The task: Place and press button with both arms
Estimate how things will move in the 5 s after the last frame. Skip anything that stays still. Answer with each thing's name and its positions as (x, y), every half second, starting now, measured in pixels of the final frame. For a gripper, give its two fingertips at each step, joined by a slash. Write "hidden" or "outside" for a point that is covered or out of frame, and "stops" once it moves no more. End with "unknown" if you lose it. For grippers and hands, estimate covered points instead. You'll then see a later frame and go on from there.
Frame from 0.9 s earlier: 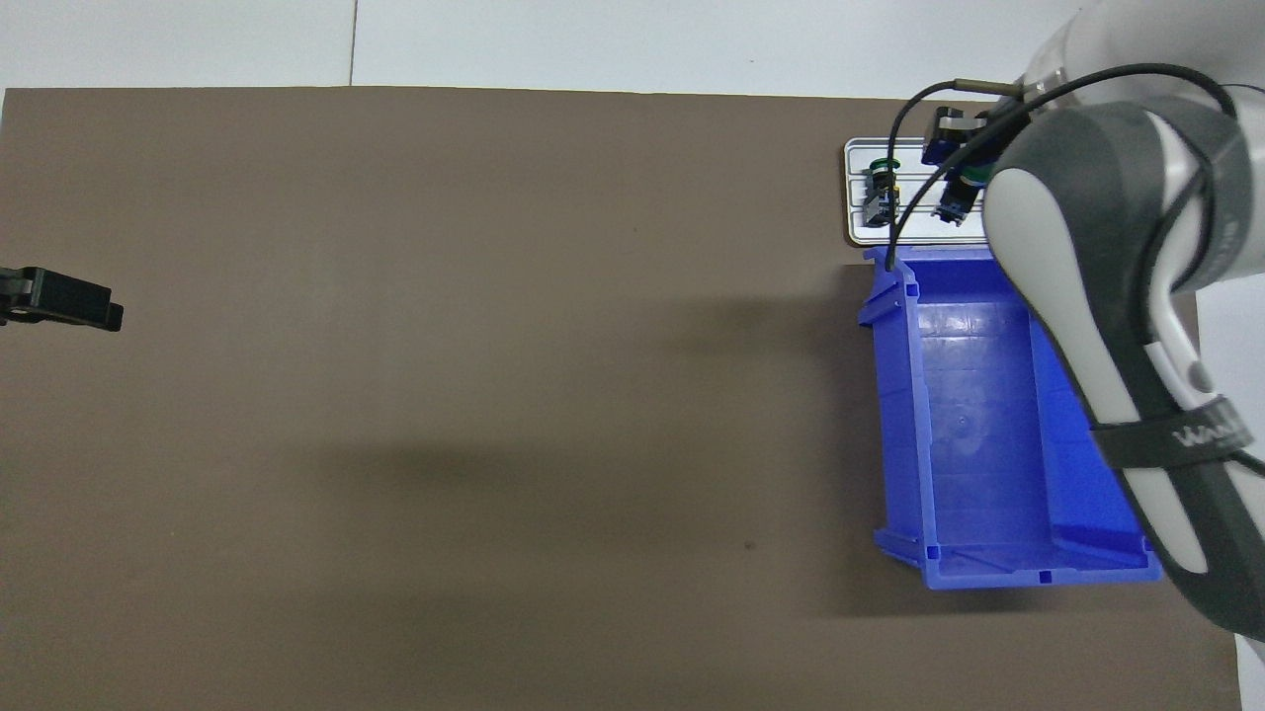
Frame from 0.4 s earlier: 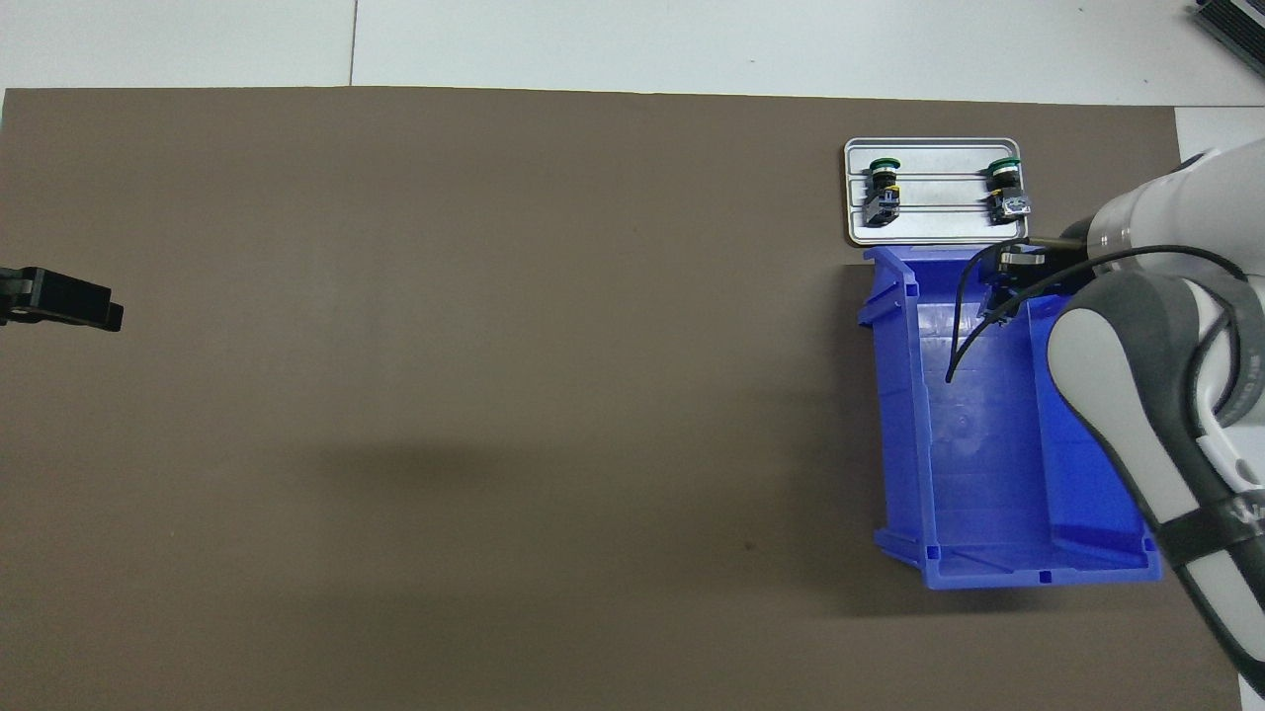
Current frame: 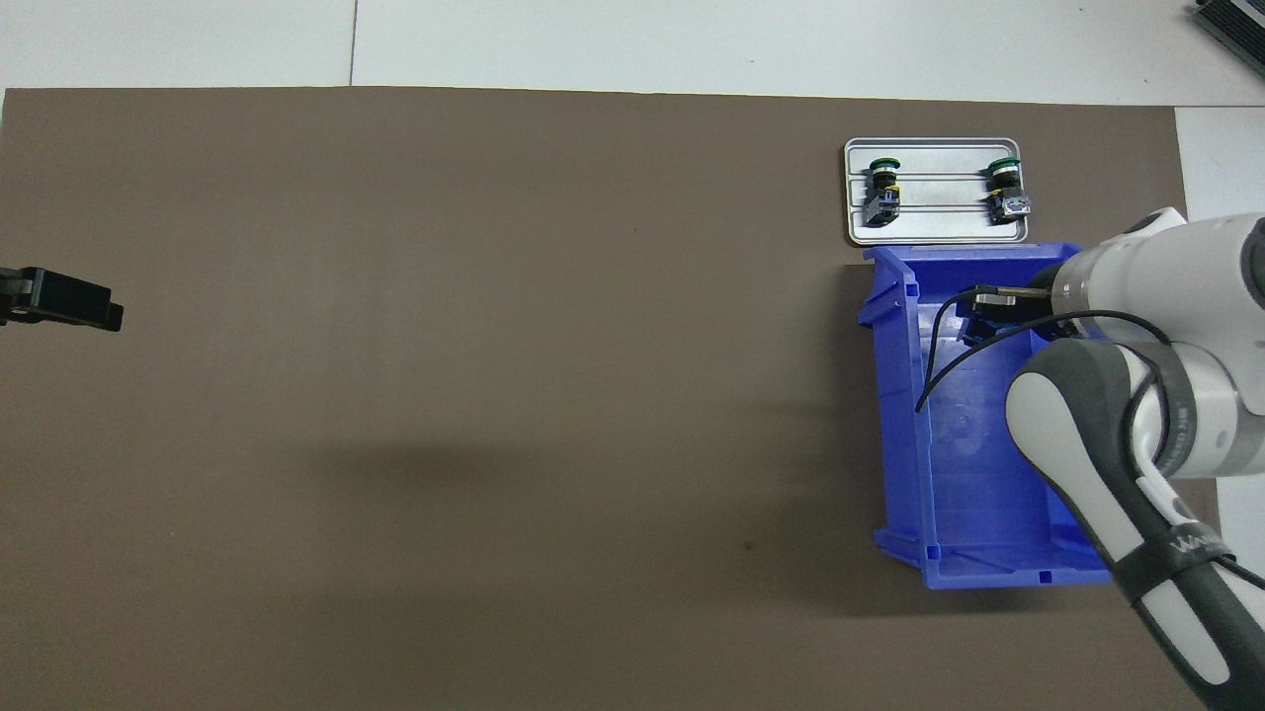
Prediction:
robot's right gripper: (1004, 316)/(972, 311) (1000, 318)/(970, 313) (1004, 324)/(975, 319) (991, 331)/(963, 327) (990, 330)/(961, 326) (996, 338)/(946, 330) (1007, 332)/(947, 322) (1033, 321)/(965, 311) (1121, 309)/(1034, 299) (1158, 329)/(1053, 327) (1155, 323)/(1054, 323)

